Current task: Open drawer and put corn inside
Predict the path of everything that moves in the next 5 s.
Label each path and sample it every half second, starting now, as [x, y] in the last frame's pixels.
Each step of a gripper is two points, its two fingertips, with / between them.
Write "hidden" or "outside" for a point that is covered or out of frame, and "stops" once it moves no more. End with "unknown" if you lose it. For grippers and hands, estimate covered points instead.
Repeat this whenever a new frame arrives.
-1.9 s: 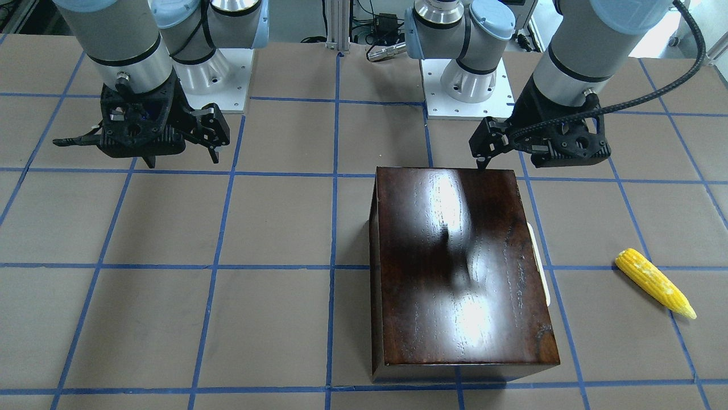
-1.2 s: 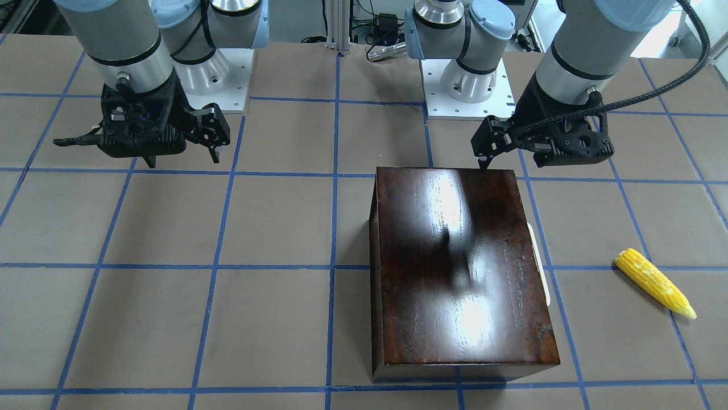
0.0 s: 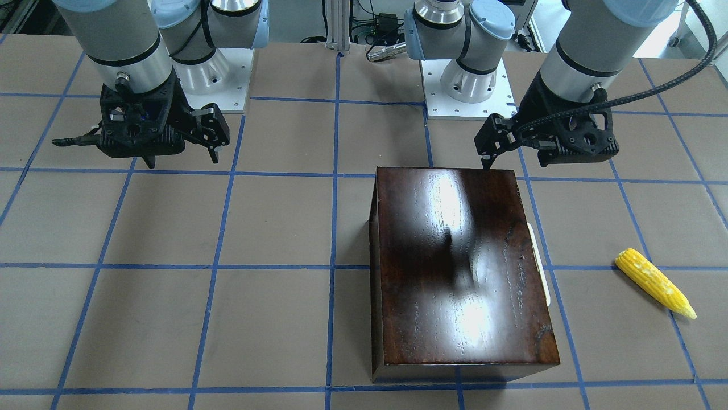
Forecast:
robot's left gripper: [537, 163]/[485, 166] [563, 177]/[512, 183] [613, 194]/[566, 202] [638, 216]/[591, 216] [613, 244]/[571, 239] [592, 270]/[554, 264] [578, 278]/[542, 270] [567, 283]/[533, 274] [564, 284]/[531, 275] [564, 284]/[531, 276] [572, 284]/[538, 275]

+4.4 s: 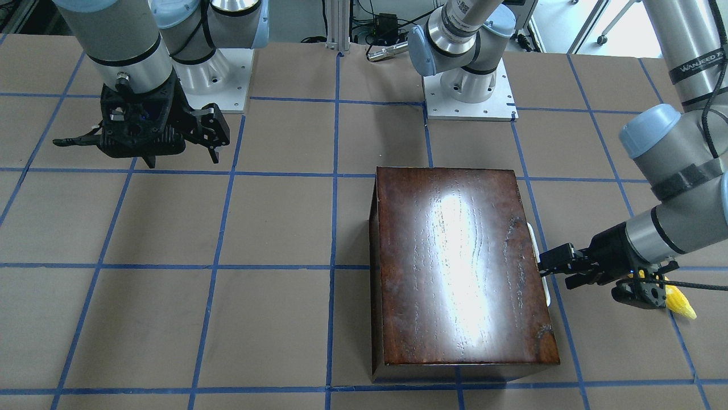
wooden drawer with white handle: [510, 268] [514, 268] [519, 268] [524, 268] [530, 268] [537, 268] [544, 268] [552, 268] [559, 268] [564, 270] [568, 271]
robot's left gripper: [564, 284]/[531, 276] [572, 284]/[537, 275] [576, 284]/[541, 275] [585, 283]/[551, 273] [592, 283]/[557, 273] [599, 283]/[565, 272] [606, 283]/[571, 272] [617, 284]/[581, 272] [628, 282]/[593, 271] [640, 285]/[603, 273] [642, 286]/[606, 275]

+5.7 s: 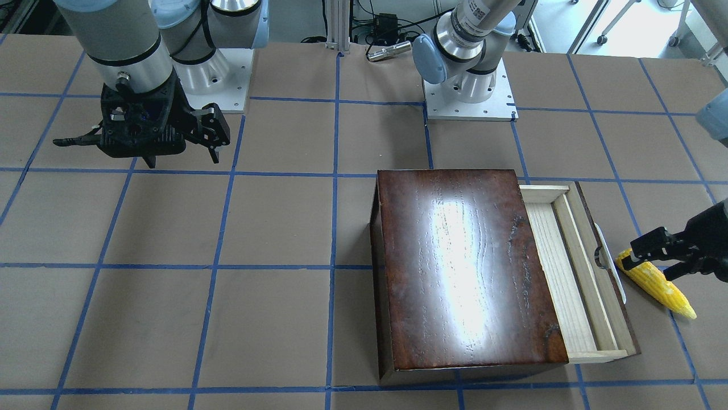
yellow corn cob: [654, 282] [654, 282] [654, 282] [654, 282] [654, 282] [654, 282] [654, 282] [654, 282] [657, 283] [664, 283] [685, 277]
robot's left gripper: [662, 277]/[623, 267] [689, 261]/[654, 260] [685, 253]/[661, 263] [674, 253]/[651, 267] [677, 258]/[653, 276] [668, 265]/[645, 285] [665, 267]/[642, 286] [660, 269]/[636, 288] [650, 276]/[637, 285] [657, 275]/[645, 283] [676, 268]/[666, 274]

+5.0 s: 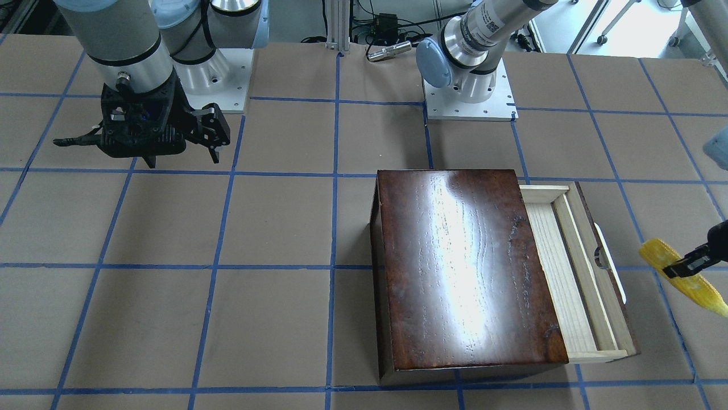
yellow corn cob: [685, 278] [709, 257] [693, 251] [651, 253] [612, 256] [593, 265] [575, 274] [567, 278] stops
robot's left gripper: [675, 268]/[665, 275] [711, 247]/[703, 252] [718, 237]/[708, 242] [671, 245]/[659, 248] [609, 243]/[595, 243] [587, 254]/[573, 252] [570, 265]/[559, 263] [570, 269]/[549, 265] [591, 268]/[545, 259] [616, 259]/[561, 253] [570, 231]/[514, 230]

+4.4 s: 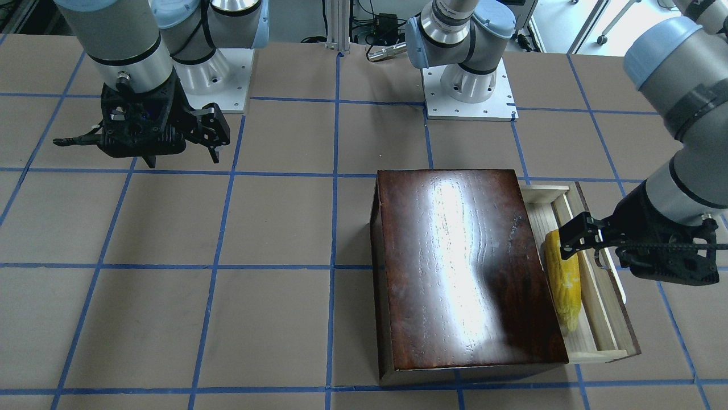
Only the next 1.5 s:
robot's left gripper: [616, 262]/[562, 255] [577, 234]/[521, 233] [526, 217]/[471, 216] [510, 195]/[456, 192]

